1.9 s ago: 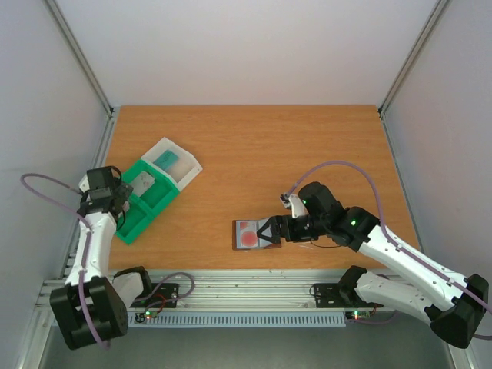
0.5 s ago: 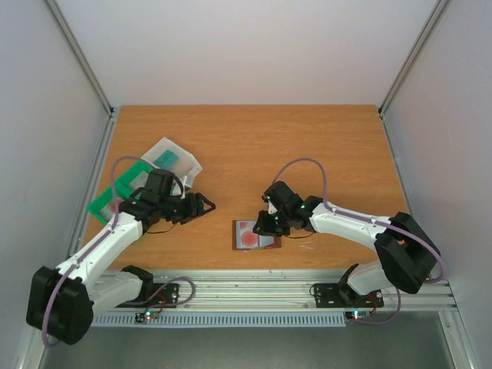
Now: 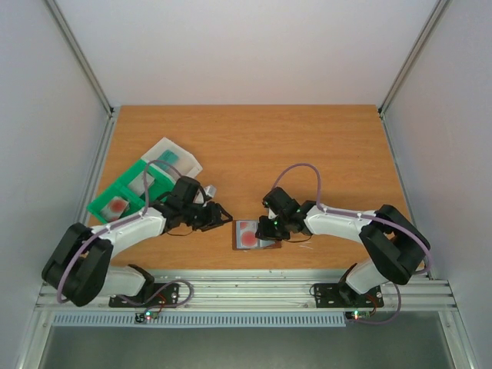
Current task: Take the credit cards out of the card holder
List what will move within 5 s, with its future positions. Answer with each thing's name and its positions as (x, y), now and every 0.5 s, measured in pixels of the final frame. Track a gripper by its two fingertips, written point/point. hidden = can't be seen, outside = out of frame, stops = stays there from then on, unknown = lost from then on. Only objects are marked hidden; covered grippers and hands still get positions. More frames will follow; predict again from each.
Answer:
robot's left gripper: (224, 222)/(232, 218) (232, 227)/(237, 225) (235, 230)/(237, 229) (237, 228)/(240, 226) (240, 230)/(241, 229) (237, 230)/(237, 230) (237, 230)/(237, 230) (234, 230)/(237, 229) (236, 232)/(242, 231) (235, 229)/(242, 227) (242, 231)/(245, 230)

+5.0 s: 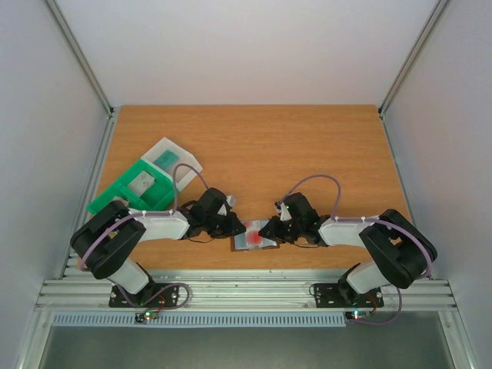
white card with red circles: (254, 234) (254, 234) (260, 234) (265, 233) (264, 239) (262, 245) (262, 247) (258, 236) (233, 209) (191, 188) (149, 186)
robot's left gripper: (242, 230)/(245, 230) (243, 230)/(246, 229) (243, 230)/(247, 229) (239, 224)/(249, 222) (240, 225)/(249, 226) (245, 235)/(247, 236) (247, 238)/(247, 238) (243, 229)/(243, 229) (221, 206)/(221, 206) (181, 187)/(181, 187) (140, 187)/(140, 187)
robot's right gripper: (258, 234)/(261, 235) (260, 234)/(260, 234) (265, 233)/(266, 233) (271, 230)/(272, 230) (271, 236)/(271, 235) (270, 243)/(270, 242) (270, 243)/(270, 243) (267, 237)/(274, 234) (267, 231)/(279, 228) stops

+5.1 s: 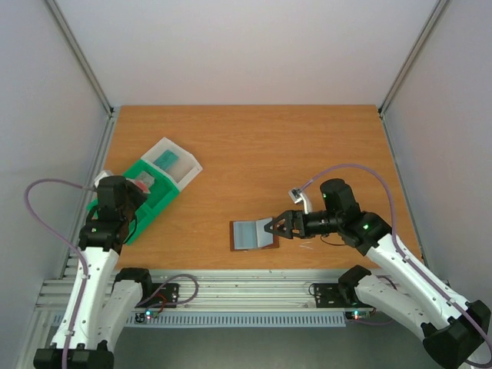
robot's left gripper: (132, 189)/(132, 189) (113, 198)/(113, 198) (111, 202)/(111, 202) (116, 206)/(116, 205) (118, 207)/(118, 206) (117, 205)/(117, 204) (111, 203)/(111, 202) (114, 200)/(115, 200) (114, 203)/(114, 203) (108, 208)/(112, 203) (103, 210)/(111, 199)
robot's right gripper: (265, 230)/(278, 229) (264, 229)/(277, 230) (262, 230)/(276, 231) (261, 226)/(274, 227) (258, 222)/(271, 225) stops

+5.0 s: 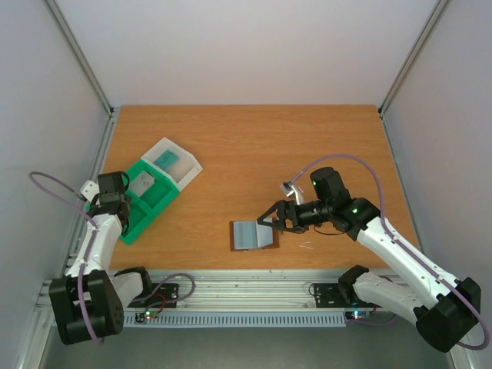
robot's left gripper: (103, 211)/(112, 198) (112, 202)/(133, 179) (156, 192)/(168, 180) (186, 208)/(197, 200) (200, 218)/(210, 211) (213, 221)/(223, 214) (225, 224)/(236, 217) (225, 224)/(237, 216) (227, 224)/(238, 216) (230, 222)/(239, 215) (234, 222)/(239, 218)
robot's right gripper: (259, 222)/(272, 225) (259, 221)/(276, 226) (260, 224)/(269, 226) (251, 236)/(258, 237) (250, 237)/(257, 237) (250, 236)/(252, 236) (248, 237)/(249, 237) stops

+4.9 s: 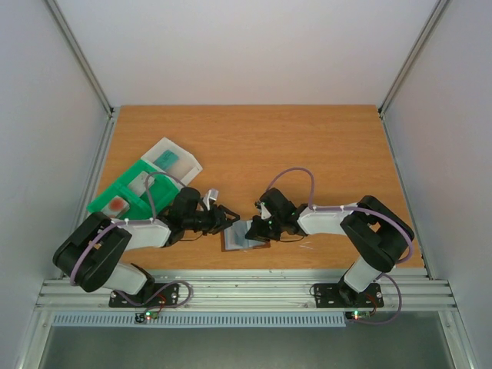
teal credit card: hidden hidden hidden (253, 234) (253, 234) (253, 234) (253, 234) (253, 234) (252, 234) (248, 233) (238, 231)
robot's left gripper: (234, 222)/(239, 217) (239, 223)/(243, 220) (243, 225)/(249, 221) (245, 226)/(251, 223) (247, 225)/(253, 222) (242, 224)/(249, 220) (240, 226)/(247, 223) (241, 226)/(247, 223) (246, 225)/(248, 224) (245, 223)/(245, 223) (233, 220)/(233, 220)
robot's right gripper: (245, 238)/(247, 238) (243, 238)/(247, 239) (246, 236)/(252, 237) (258, 232)/(264, 233) (259, 233)/(266, 233) (257, 236)/(262, 237) stops

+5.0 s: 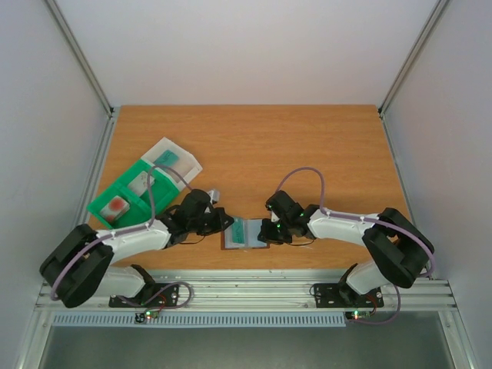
teal credit card: (238, 231) (235, 218) (235, 215) (241, 218) (253, 237) (251, 258) (246, 264) (242, 262) (241, 259) (236, 227) (195, 184)
robot's left gripper: (233, 220)/(233, 220) (228, 209)/(229, 208) (227, 205)/(228, 205) (230, 209)/(232, 208) (227, 229)/(230, 231) (231, 240)/(231, 243) (229, 245)/(230, 249) (228, 251)/(228, 254) (229, 251)/(229, 251) (225, 224)/(225, 224) (188, 186)/(189, 186)
robot's right gripper: (257, 239)/(262, 239) (245, 226)/(253, 227) (238, 226)/(243, 228) (243, 227)/(243, 227) (260, 249)/(260, 248) (262, 268)/(262, 267) (258, 274)/(258, 273) (252, 271)/(252, 271) (250, 268)/(251, 265) (259, 261)/(267, 242) (267, 257)/(275, 239)

